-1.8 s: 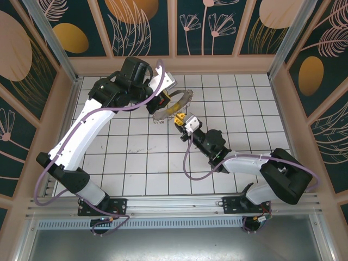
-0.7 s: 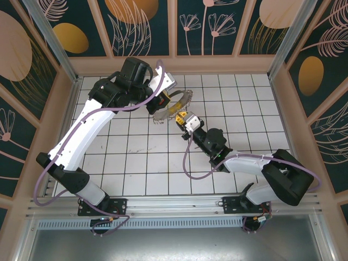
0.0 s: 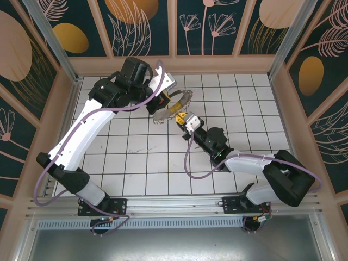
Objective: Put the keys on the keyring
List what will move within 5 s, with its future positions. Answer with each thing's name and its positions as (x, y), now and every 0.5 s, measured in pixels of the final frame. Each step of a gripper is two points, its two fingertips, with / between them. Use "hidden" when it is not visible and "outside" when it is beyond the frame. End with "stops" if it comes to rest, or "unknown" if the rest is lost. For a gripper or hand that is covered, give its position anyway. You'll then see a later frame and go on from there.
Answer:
metal keyring plate with small rings: (173, 105) (173, 105) (173, 105) (173, 105) (174, 104) (174, 107) (175, 113) (175, 125) (174, 137) (165, 147) (171, 143)
robot's left gripper: (169, 100)/(169, 100) (169, 100)/(169, 100) (169, 100)/(169, 100) (169, 100)/(169, 100) (167, 95)/(167, 95) (163, 100)/(164, 100) (163, 105)/(166, 105) (159, 119)/(163, 118) (156, 121)/(161, 119) (170, 135)/(172, 134) (169, 116)/(172, 116)
robot's right gripper: (178, 115)/(179, 114) (175, 115)/(177, 113) (176, 113)/(177, 112) (177, 113)/(177, 113) (182, 110)/(182, 110) (186, 114)/(186, 114) (188, 116)/(188, 116) (185, 120)/(185, 120) (182, 130)/(182, 130) (177, 142)/(177, 142) (177, 136)/(177, 136)

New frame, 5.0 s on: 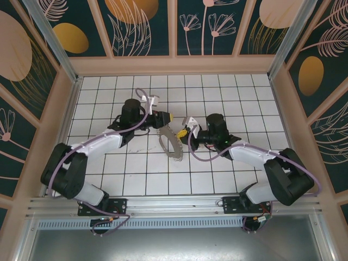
metal keyring plate with small rings: (171, 143) (174, 140) (176, 139) (177, 130) (176, 119) (175, 113) (176, 111) (176, 113) (177, 118) (178, 121) (177, 134)
robot's left gripper: (169, 115)/(172, 116) (167, 119)/(169, 123) (164, 127)/(167, 130) (156, 133)/(162, 131) (162, 125)/(166, 120) (167, 116)/(168, 114) (165, 107)/(165, 107) (165, 106)/(165, 106) (165, 109)/(166, 108) (159, 104)/(162, 103) (165, 122)/(167, 125)
robot's right gripper: (177, 136)/(177, 136) (179, 130)/(179, 130) (183, 130)/(183, 130) (185, 125)/(185, 125) (187, 112)/(187, 112) (187, 109)/(187, 109) (190, 116)/(190, 116) (190, 118)/(190, 118) (189, 116)/(189, 116) (187, 112)/(187, 112) (182, 126)/(182, 126)

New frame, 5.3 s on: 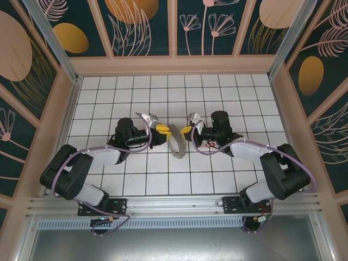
robot's left gripper: (169, 129)/(171, 134) (175, 130)/(176, 135) (177, 133)/(178, 137) (178, 134)/(179, 136) (177, 134)/(177, 135) (173, 132)/(173, 132) (175, 132)/(175, 132) (178, 131)/(178, 131) (179, 133)/(179, 133) stops
robot's right gripper: (181, 132)/(181, 132) (180, 134)/(180, 134) (180, 134)/(180, 134) (180, 135)/(180, 135) (183, 135)/(184, 132) (186, 129)/(187, 126) (183, 131)/(183, 128) (181, 135)/(181, 132) stops

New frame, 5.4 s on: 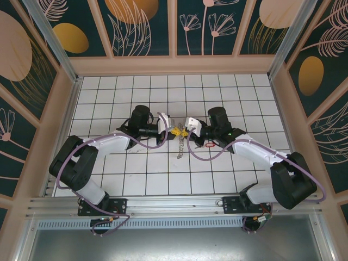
robot's right gripper: (182, 133)/(182, 133) (183, 132)/(183, 132) (183, 131)/(183, 131) (185, 128)/(187, 124) (208, 124)/(210, 124) (203, 139)/(207, 139) (203, 141)/(206, 140) (203, 143)/(205, 143) (202, 145)/(205, 145) (200, 146)/(204, 145) (201, 146)/(201, 146)

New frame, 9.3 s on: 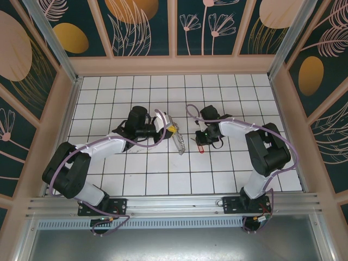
key with red tag: (198, 146) (198, 146) (195, 135) (193, 128) (196, 132) (197, 140) (197, 140) (197, 140) (197, 140) (199, 136) (200, 126)
robot's right gripper: (199, 143)/(200, 143) (199, 142)/(199, 142) (198, 131)/(198, 131) (197, 126)/(197, 126) (198, 133)/(198, 133) (199, 137)/(199, 137) (199, 136)/(200, 136) (199, 136)/(200, 136) (198, 137)/(200, 137) (199, 136)/(199, 136) (202, 120)/(202, 120)

